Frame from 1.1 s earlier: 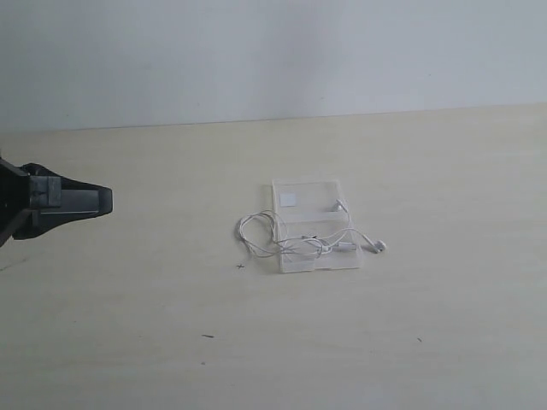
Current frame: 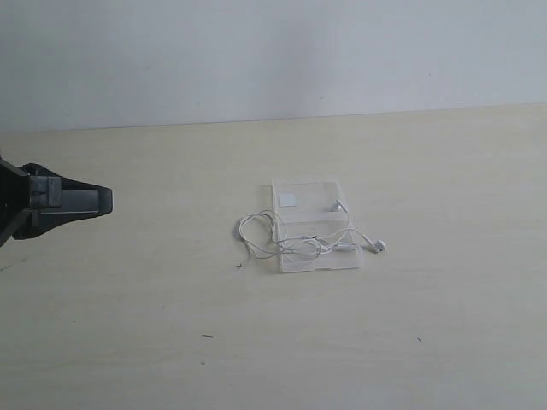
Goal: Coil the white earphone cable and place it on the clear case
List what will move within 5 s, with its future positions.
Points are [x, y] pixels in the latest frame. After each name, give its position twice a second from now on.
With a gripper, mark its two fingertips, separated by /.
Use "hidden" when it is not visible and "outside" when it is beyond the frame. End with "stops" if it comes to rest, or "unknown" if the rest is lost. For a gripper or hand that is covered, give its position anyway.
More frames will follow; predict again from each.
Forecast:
robot's left gripper: [114, 200]/[114, 200] [114, 200]/[114, 200] [114, 200]/[114, 200] [114, 200]/[114, 200] [82, 169]/[82, 170] outside outside outside outside outside outside

